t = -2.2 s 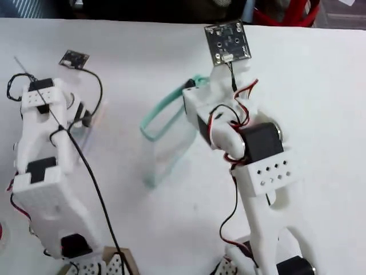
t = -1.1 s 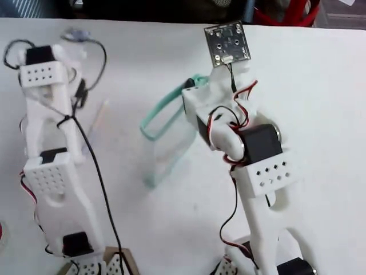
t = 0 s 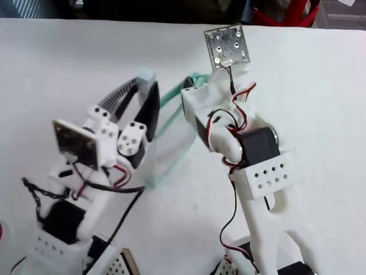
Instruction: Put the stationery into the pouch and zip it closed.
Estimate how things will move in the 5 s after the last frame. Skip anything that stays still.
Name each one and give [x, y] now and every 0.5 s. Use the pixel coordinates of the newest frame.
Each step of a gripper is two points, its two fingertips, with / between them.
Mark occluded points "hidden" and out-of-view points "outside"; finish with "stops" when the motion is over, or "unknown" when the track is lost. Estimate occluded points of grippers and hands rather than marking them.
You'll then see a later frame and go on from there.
clear zip pouch with teal trim: [172, 131] [172, 131] [172, 131] [172, 131] [172, 131] [177, 129] [181, 128] stops
small light blue box: [145, 85] [159, 78] [158, 77] hidden [161, 143] [161, 143] [161, 143] [161, 143] hidden hidden hidden
left gripper: [137, 78]/[157, 81] [151, 70]/[170, 73] [148, 74]/[181, 83] [151, 80]/[182, 87] [76, 79]/[110, 79] [111, 105]/[138, 111] [134, 118]/[157, 129] [138, 124]/[160, 135] [144, 128]/[162, 137] [150, 129]/[161, 135] [151, 117]/[163, 122]
right gripper: [189, 77]/[196, 76] [189, 77]/[196, 76] [189, 77]/[196, 76] [189, 77]/[196, 76] [189, 77]/[196, 76] [203, 74]/[210, 74] [209, 73]/[216, 73] [210, 72]/[217, 73] [210, 73]/[217, 74] [210, 72]/[217, 73] [207, 72]/[213, 72]

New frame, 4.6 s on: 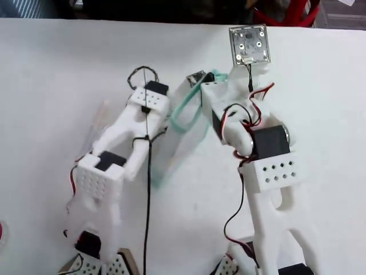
small light blue box: hidden hidden hidden [164, 81] [174, 84] [184, 88] [186, 93] [169, 154] [168, 156] [167, 158] [167, 159]
left gripper: [150, 129]/[161, 135] [151, 115]/[164, 120] [151, 100]/[166, 106] [153, 89]/[171, 95] [164, 91]/[181, 96] [176, 92]/[191, 98] [178, 98]/[194, 105] [154, 108]/[182, 121] [124, 108]/[151, 118] [94, 108]/[119, 115] [92, 109]/[107, 113]
right gripper: [210, 72]/[217, 73] [206, 72]/[213, 72] [202, 71]/[209, 72] [200, 72]/[207, 72] [203, 74]/[210, 74] [207, 76]/[214, 77] [210, 82]/[217, 82] [205, 84]/[212, 84] [207, 83]/[214, 83] stops

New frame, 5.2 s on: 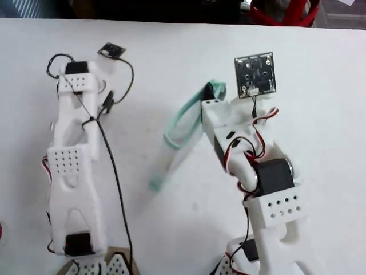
pastel pen: hidden hidden hidden hidden [145, 65] [156, 72] [168, 79] [168, 91] [181, 106] [177, 117] [166, 161]
left gripper: [98, 110]/[107, 113] [88, 77]/[97, 81] [100, 65]/[113, 69] [112, 52]/[129, 56] [125, 39]/[145, 43] [140, 46]/[159, 50] [156, 53]/[173, 56] [154, 63]/[174, 68] [174, 84]/[192, 91] [165, 82]/[181, 88] [124, 97]/[148, 107]

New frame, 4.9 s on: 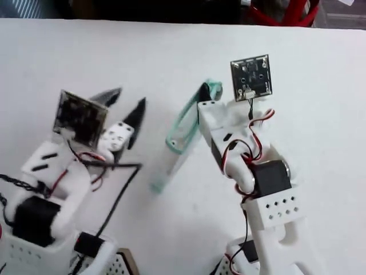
clear zip pouch with teal trim: [182, 136] [182, 136] [183, 131] [183, 126] [176, 127] [175, 127] [171, 126] [167, 121] [161, 117] [159, 123] [168, 129]
small light blue box: [168, 160] [168, 160] [174, 156] [177, 153] [173, 153] [173, 153] hidden hidden hidden hidden hidden
pastel pen: [166, 161] [166, 161] [173, 157] [175, 153] [168, 154] [165, 150] [158, 143] [152, 138] [147, 140] [145, 145] [152, 152]
left gripper: [122, 88]/[145, 97] [132, 132]/[158, 144] [146, 138]/[174, 152] [151, 141]/[179, 156] [159, 132]/[187, 145] [159, 125]/[185, 135] [158, 113]/[177, 120] [155, 105]/[170, 108] [149, 105]/[163, 107] [150, 113]/[163, 116] [161, 125]/[175, 129]
right gripper: [205, 82]/[212, 82] [205, 83]/[212, 83] [201, 73]/[208, 73] [197, 64]/[204, 63] [186, 67]/[193, 66] [191, 69]/[198, 68] [197, 75]/[205, 73] [220, 73]/[239, 70] [240, 78]/[272, 72] [218, 105]/[247, 95] [206, 114]/[234, 104]

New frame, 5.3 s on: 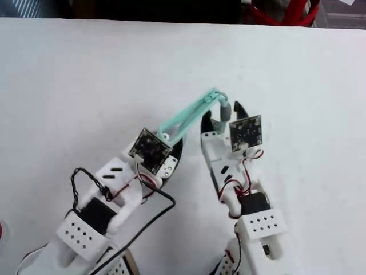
clear zip pouch with teal trim: [177, 133] [177, 133] [177, 133] [178, 134] [185, 137] [195, 141] [205, 134] [214, 115] [220, 108] stops
pastel pen: [159, 157] [159, 157] [159, 157] [160, 160] [164, 163] [170, 167] [173, 168] hidden hidden hidden hidden
left gripper: [169, 132]/[182, 137] [169, 132]/[182, 137] [169, 132]/[182, 137] [165, 131]/[193, 143] [167, 133]/[199, 149] [176, 138]/[198, 153] [186, 136]/[200, 148] [198, 125]/[209, 133] [203, 119]/[214, 127] stops
right gripper: [209, 110]/[236, 101] [217, 106]/[246, 100] [218, 104]/[236, 101] [217, 106]/[227, 103] [226, 107]/[238, 103] [241, 109]/[254, 103] [242, 116]/[256, 111] [229, 129]/[238, 126] [242, 128]/[257, 128] [258, 119]/[287, 118] [245, 108]/[277, 107]

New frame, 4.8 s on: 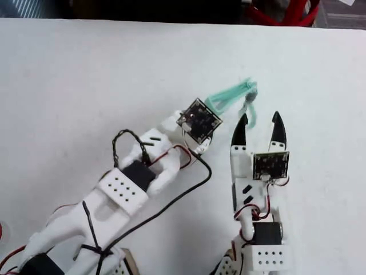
right gripper: [245, 113]/[277, 111] [245, 99]/[276, 100] [244, 97]/[268, 96] [246, 96]/[255, 98] [253, 92]/[260, 96] [251, 97]/[267, 100] [247, 104]/[273, 105] [243, 111]/[280, 111] [238, 103]/[280, 101] [236, 98]/[265, 98] [239, 95]/[251, 93]

